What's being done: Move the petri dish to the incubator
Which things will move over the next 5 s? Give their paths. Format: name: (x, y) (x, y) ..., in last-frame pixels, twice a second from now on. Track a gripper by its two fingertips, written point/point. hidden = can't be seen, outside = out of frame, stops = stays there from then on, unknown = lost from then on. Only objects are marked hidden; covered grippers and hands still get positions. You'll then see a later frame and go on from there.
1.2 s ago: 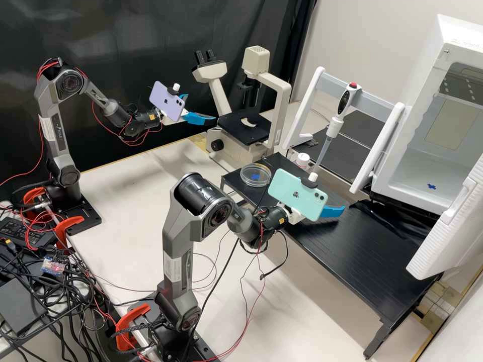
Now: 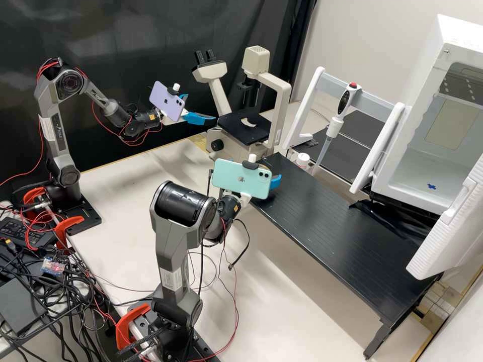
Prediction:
clear petri dish: (256, 175) (256, 175) (256, 175) (256, 175) (257, 174) (306, 195) (370, 201) (417, 199) (429, 192) (431, 188) (434, 185)
robot's right gripper: (278, 179)/(235, 165) (269, 181)/(242, 172) (271, 183)/(244, 173) (271, 183)/(244, 173) (271, 182)/(244, 173) (318, 206)/(291, 189) (391, 216)/(364, 193) (440, 209)/(414, 184) (456, 206)/(431, 184) (460, 200)/(435, 179) (448, 192)/(423, 172)

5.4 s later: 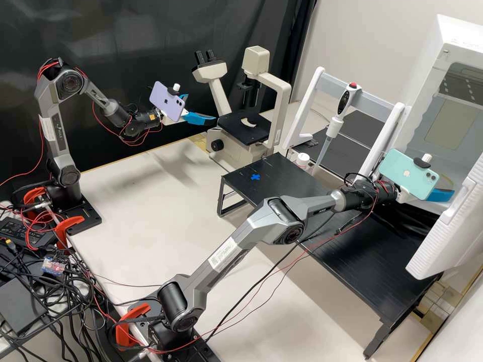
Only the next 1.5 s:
robot's right gripper: (451, 203)/(411, 174) (448, 209)/(408, 179) (437, 225)/(398, 190) (388, 245)/(351, 209)

